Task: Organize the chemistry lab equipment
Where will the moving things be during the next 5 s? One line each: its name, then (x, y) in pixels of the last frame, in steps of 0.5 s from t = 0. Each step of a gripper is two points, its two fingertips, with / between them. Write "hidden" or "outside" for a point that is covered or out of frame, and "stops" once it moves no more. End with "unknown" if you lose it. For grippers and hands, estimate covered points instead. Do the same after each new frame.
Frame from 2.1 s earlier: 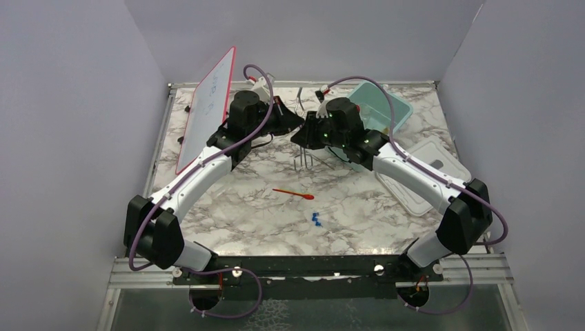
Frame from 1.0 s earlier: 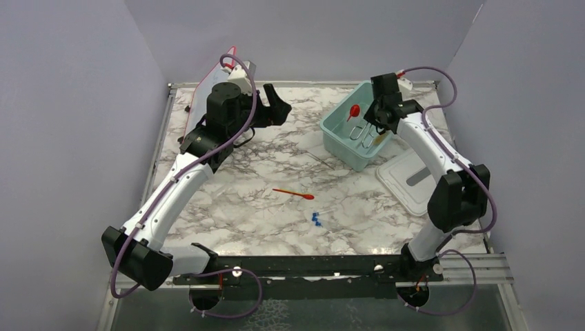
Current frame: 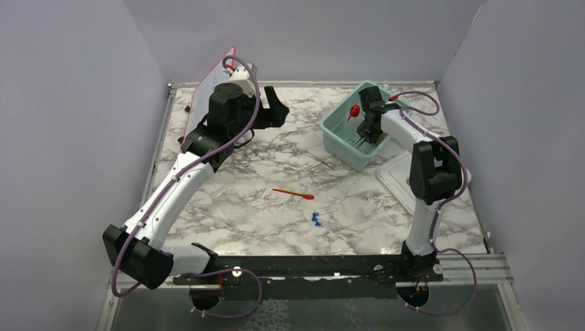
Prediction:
thin metal tweezers: (319, 159) (319, 159) (319, 159) (319, 159) (319, 159) (319, 160) (320, 162) (321, 165) (321, 164) (319, 164) (324, 143)
robot's left gripper: (264, 109)/(288, 109) (263, 110)/(287, 110) (258, 103)/(282, 106) (215, 79)/(246, 81) (208, 79)/(241, 82) stops
robot's right gripper: (365, 137)/(368, 140) (364, 133)/(370, 139) (365, 100)/(375, 104) (302, 134)/(311, 129) (313, 155)/(318, 150) (317, 164)/(323, 158) (317, 165)/(317, 165) (313, 164)/(320, 158) (316, 164)/(323, 158) (316, 166)/(317, 165) (307, 138)/(308, 138)

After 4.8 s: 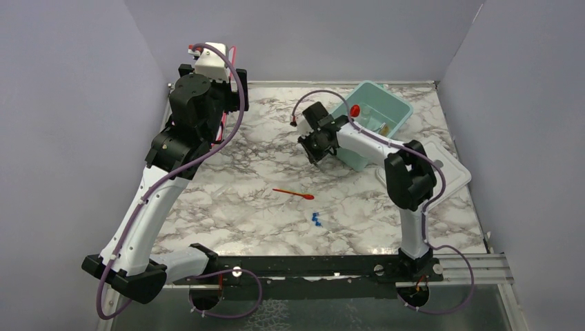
thin metal tweezers: (314, 159) (338, 119) (368, 121) (373, 132) (373, 136) hidden hidden hidden (373, 136) stops
red plastic spatula spoon: (294, 194) (294, 194) (294, 194) (294, 194) (294, 194) (294, 194) (295, 193) (296, 193) (297, 190) (302, 177) (343, 144)
robot's left gripper: (209, 80)/(242, 83) (217, 80)/(250, 84) (231, 83)/(262, 90) (234, 85)/(265, 91) (240, 87)/(270, 93) (237, 86)/(267, 90) stops
robot's right gripper: (311, 161)/(312, 160) (327, 102)/(328, 102) (383, 111)/(384, 111) (374, 130)/(378, 133) (361, 110)/(369, 113) (294, 149)/(304, 142) (289, 194)/(298, 185) (292, 193)/(296, 187) (296, 192)/(296, 191) (291, 171)/(291, 171) (330, 111)/(330, 111)

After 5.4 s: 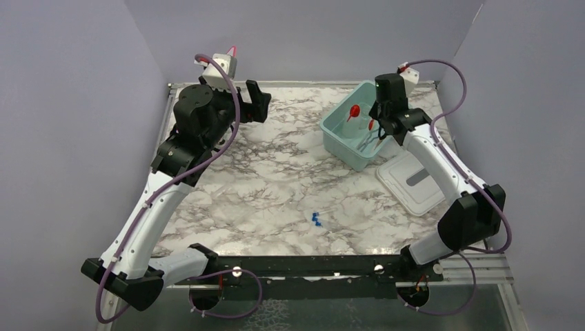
red plastic spatula spoon: (375, 117) (374, 137) (375, 142) (375, 142) (375, 142) (375, 142) (375, 142) hidden hidden hidden hidden
blue-capped test tube: (325, 211) (325, 211) (325, 211) (325, 211) (325, 211) (325, 211) (323, 208) (314, 175) (316, 131) (319, 114) (318, 107)
robot's left gripper: (241, 90)/(270, 94) (250, 91)/(278, 97) (268, 99)/(292, 110) (319, 163)/(328, 176) (328, 195)/(335, 206) (328, 202)/(333, 209) (326, 202)/(330, 209) (315, 185)/(317, 188) (318, 109)/(322, 110) (315, 103)/(318, 103) (312, 112)/(319, 111)
robot's right gripper: (379, 109)/(380, 109) (376, 126)/(380, 129) (372, 113)/(381, 116) (366, 131)/(374, 135) (376, 146)/(383, 152) (378, 153)/(385, 159) (378, 153)/(385, 159) (372, 149)/(379, 154) (324, 145)/(335, 147) (311, 125)/(318, 126) (313, 123)/(315, 122)

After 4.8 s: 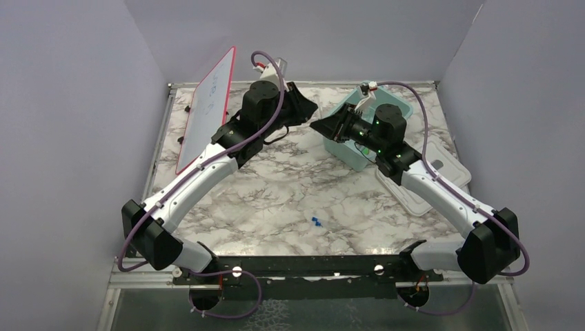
blue-capped test tube: (319, 112) (317, 108) (315, 119) (312, 124) (310, 106) (309, 91) (309, 87) (314, 105) (320, 132) (319, 139) (319, 143)
robot's left gripper: (313, 106)/(317, 106) (300, 109)/(318, 107) (308, 119)/(318, 117) (311, 123)/(314, 123) (305, 102)/(306, 101) (307, 83)/(308, 82) (306, 86)/(307, 84) (268, 105)/(286, 103) (252, 173)/(274, 176) (236, 201)/(263, 201) (218, 209)/(244, 198)
robot's right gripper: (313, 122)/(315, 123) (315, 122)/(317, 121) (316, 134)/(317, 132) (315, 140)/(317, 138) (309, 135)/(317, 129) (316, 93)/(316, 98) (314, 86)/(313, 88) (314, 107)/(316, 108) (322, 130)/(324, 131) (320, 137)/(323, 137) (321, 141)/(323, 142)

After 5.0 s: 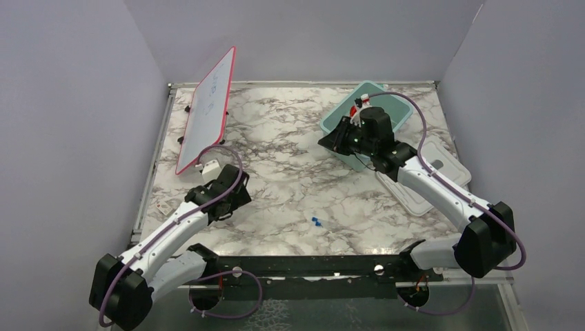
blue-capped test tube: (319, 144) (320, 144) (297, 160) (274, 175) (260, 187) hidden hidden (274, 189) stops
robot's left gripper: (217, 210)/(242, 198) (233, 208)/(256, 198) (244, 186)/(266, 179) (214, 144)/(238, 139) (158, 118)/(189, 106) (143, 122)/(176, 108) (143, 121)/(176, 107) (144, 118)/(178, 104) (203, 101)/(236, 101) (234, 106)/(264, 109) (235, 106)/(265, 110)
robot's right gripper: (321, 142)/(323, 142) (322, 143)/(324, 144) (310, 145)/(313, 145) (273, 175)/(275, 173) (258, 188)/(260, 187) (260, 190)/(262, 188) (261, 195)/(263, 193) (254, 196)/(266, 185) (294, 197)/(306, 190) (312, 224)/(323, 215) (313, 218)/(321, 211)

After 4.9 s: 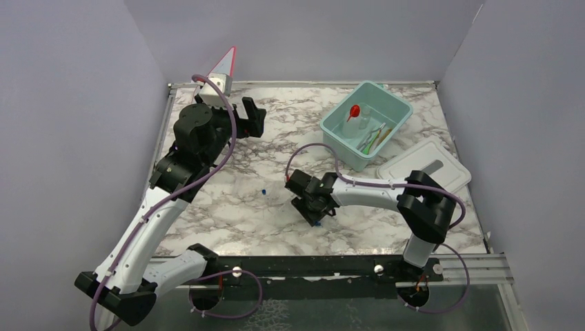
blue-capped test tube: (324, 219) (324, 212) (323, 198) (316, 171) (308, 151) (302, 145) (297, 141) (294, 144) (293, 146) (299, 151) (273, 187)
robot's left gripper: (235, 106)/(264, 110) (236, 106)/(265, 110) (237, 107)/(266, 110) (255, 122)/(281, 125) (287, 141)/(303, 146) (299, 143)/(305, 146) (298, 143)/(300, 144) (296, 144)/(298, 146) (293, 143)/(298, 149) (262, 120)/(283, 135) (240, 75)/(268, 81)
robot's right gripper: (312, 220)/(321, 213) (318, 209)/(323, 205) (321, 199)/(323, 197) (316, 163)/(319, 162) (307, 130)/(309, 130) (299, 128)/(302, 129) (295, 130)/(303, 130) (292, 139)/(301, 139) (293, 139)/(295, 139) (297, 147)/(299, 145) (270, 181)/(272, 179)

